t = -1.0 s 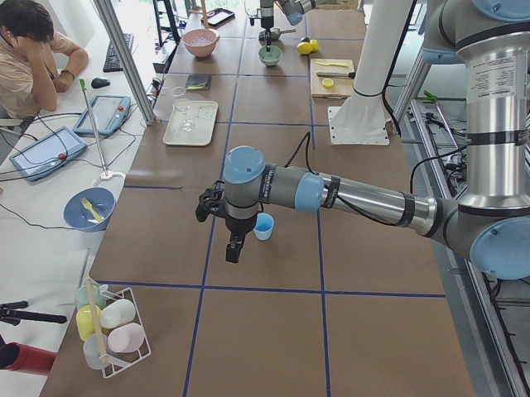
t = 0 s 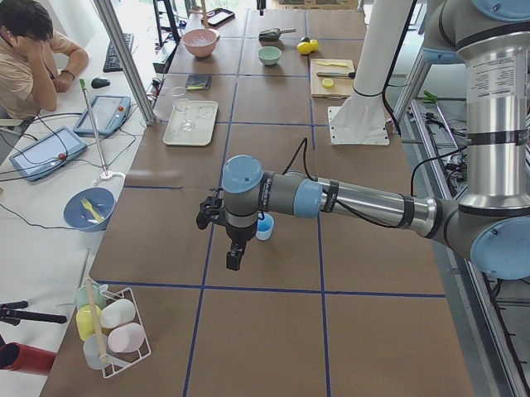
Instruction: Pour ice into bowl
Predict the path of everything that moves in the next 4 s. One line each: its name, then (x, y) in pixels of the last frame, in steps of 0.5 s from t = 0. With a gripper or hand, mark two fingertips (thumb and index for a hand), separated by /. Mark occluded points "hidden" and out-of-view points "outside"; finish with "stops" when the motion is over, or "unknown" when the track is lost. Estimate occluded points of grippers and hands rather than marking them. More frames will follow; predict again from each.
hand on the right: (55, 80)/(52, 86) (55, 80)/(52, 86) (55, 80)/(52, 86) (54, 79)/(52, 84) (50, 65)/(46, 70) (46, 52)/(41, 55) (44, 44)/(38, 46) (48, 58)/(43, 62) (52, 72)/(49, 78)
robot's left gripper: (236, 268)/(246, 241) (248, 284)/(258, 255) (262, 280)/(268, 250) (257, 283)/(262, 252) (257, 284)/(262, 254) (249, 283)/(257, 253) (241, 281)/(251, 251) stops
robot's right gripper: (261, 16)/(259, 10) (263, 2)/outside (264, 5)/outside (264, 9)/(261, 4) (263, 10)/(260, 4) (262, 9)/(259, 3) stops

